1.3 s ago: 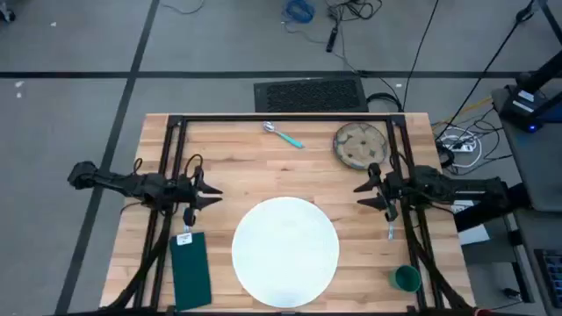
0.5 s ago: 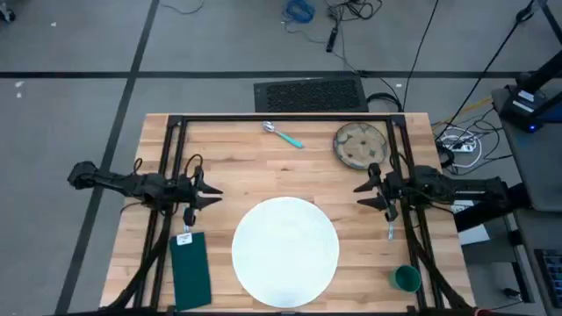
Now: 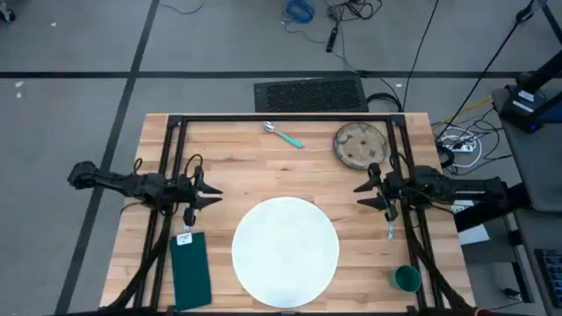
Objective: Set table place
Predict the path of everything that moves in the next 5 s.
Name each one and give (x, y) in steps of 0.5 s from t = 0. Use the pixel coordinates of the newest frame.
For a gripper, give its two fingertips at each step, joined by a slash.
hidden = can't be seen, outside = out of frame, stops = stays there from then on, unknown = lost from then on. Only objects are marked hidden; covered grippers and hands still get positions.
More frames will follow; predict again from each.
left gripper: (223, 192)/(222, 199) (223, 192)/(222, 199) (223, 192)/(222, 199) (223, 192)/(222, 199) (218, 168)/(218, 176) (213, 144)/(214, 152) (220, 127)/(222, 135) (228, 119)/(230, 127) (234, 127)/(236, 135) (248, 162)/(250, 169) (258, 190)/(259, 198)
right gripper: (353, 191)/(357, 202) (353, 191)/(357, 202) (353, 191)/(357, 202) (353, 191)/(357, 202) (360, 168)/(363, 180) (367, 144)/(370, 159) (368, 134)/(370, 149) (365, 129)/(368, 145) (357, 131)/(359, 147) (340, 142)/(341, 156) (330, 155)/(331, 167)

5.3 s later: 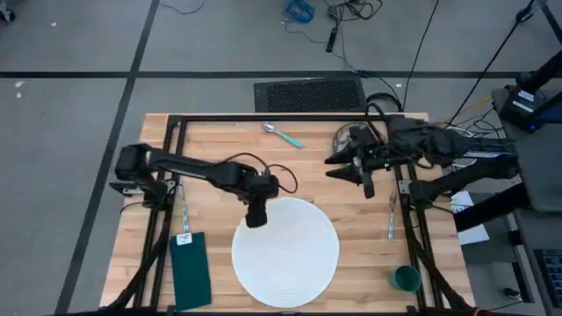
round white placemat: (285, 252) (285, 252) (285, 252) (287, 248) (290, 240) (287, 219) stops
left gripper: (259, 197)/(259, 205) (259, 199)/(259, 205) (260, 201)/(260, 205) (261, 199)/(261, 202) (265, 192)/(265, 195) (261, 175)/(261, 178) (260, 172)/(260, 175) (255, 175)/(256, 182) (240, 183)/(241, 193) (235, 192)/(237, 202) (238, 182)/(240, 191)
right gripper: (324, 162)/(325, 174) (322, 167)/(323, 180) (319, 173)/(320, 185) (318, 176)/(319, 189) (317, 176)/(318, 189) (317, 174)/(318, 186) (317, 174)/(318, 186) (317, 173)/(318, 186) (318, 171)/(317, 182) (322, 167)/(317, 175) (332, 164)/(326, 171)

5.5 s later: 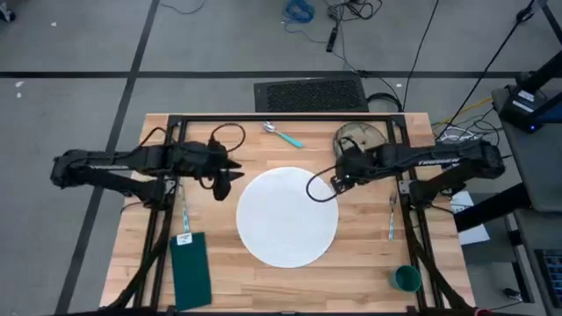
patterned ceramic plate: (360, 146) (360, 146) (360, 146) (360, 146) (360, 146) (360, 146) (360, 142) (360, 144) (346, 161) (320, 173) (290, 205)
left gripper: (242, 166)/(245, 175) (241, 162)/(243, 171) (240, 162)/(242, 171) (240, 164)/(243, 172) (241, 169)/(247, 176) (243, 173)/(249, 180) (243, 173)/(249, 180) (243, 173)/(249, 180) (244, 171)/(249, 179) (241, 174)/(245, 182) (226, 197)/(230, 204)
right gripper: (344, 161)/(336, 169) (350, 158)/(342, 167) (357, 159)/(349, 167) (362, 160)/(357, 170) (361, 162)/(358, 172) (359, 163)/(357, 171) (357, 160)/(357, 164) (357, 163)/(356, 166) (350, 181)/(350, 184) (332, 193)/(333, 196) (311, 221)/(313, 224)

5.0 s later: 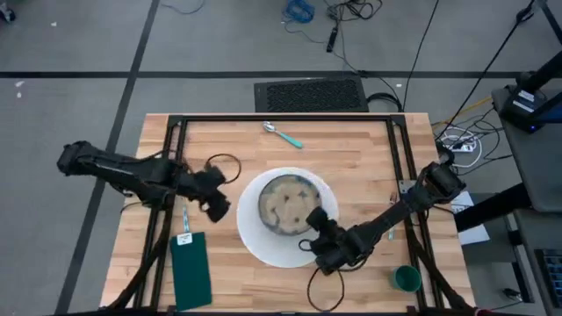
patterned ceramic plate: (290, 205) (284, 214) stops
left gripper: (226, 197)/(230, 204) (207, 214)/(212, 222) (208, 213)/(212, 221) (209, 216)/(213, 224) (210, 219)/(213, 228) stops
right gripper: (311, 221)/(313, 224) (301, 233)/(303, 235) (302, 231)/(305, 237) (315, 236)/(319, 243) (332, 242)/(336, 251) (354, 257)/(359, 268) (377, 268)/(378, 279) (394, 270)/(393, 283) (401, 268)/(398, 285) (400, 268)/(396, 284) (395, 263)/(392, 280)

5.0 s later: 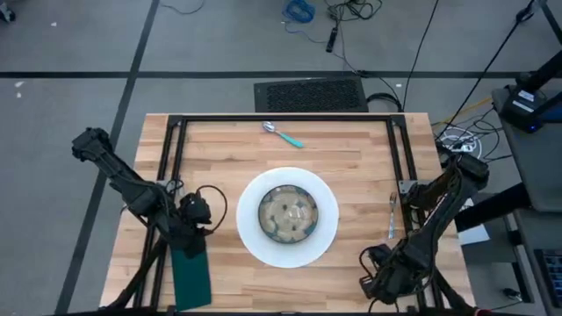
left gripper: (212, 223)/(213, 232) (214, 222)/(217, 232) (217, 221)/(220, 229) (216, 215)/(220, 223) (216, 214)/(219, 223) (215, 215)/(219, 224) (215, 216)/(219, 225) (215, 216)/(219, 225) (215, 215)/(219, 224) (218, 213)/(221, 221) (221, 214)/(225, 223)
right gripper: (395, 263)/(392, 280) (370, 216)/(364, 231) (340, 180)/(330, 193) (318, 165)/(307, 175) (310, 164)/(298, 172) (311, 165)/(298, 174) (310, 165)/(298, 173) (312, 166)/(298, 172) (315, 166)/(297, 169) (317, 166)/(298, 163) (314, 167)/(297, 162)

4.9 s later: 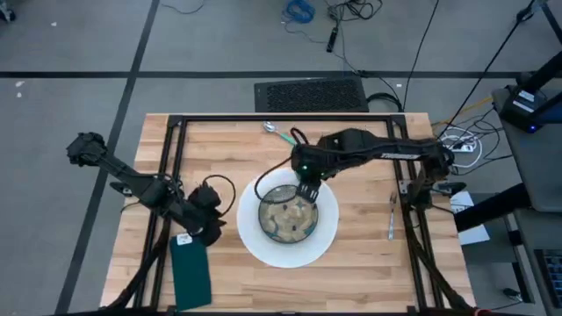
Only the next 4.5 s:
left gripper: (221, 214)/(226, 223) (222, 212)/(224, 222) (218, 205)/(220, 213) (215, 192)/(219, 200) (211, 183)/(217, 190) stops
right gripper: (315, 169)/(298, 165) (308, 158)/(293, 150) (295, 134)/(284, 126) (292, 134)/(283, 127) (292, 138)/(283, 131) (292, 139)/(284, 133) (291, 139)/(286, 135) stops

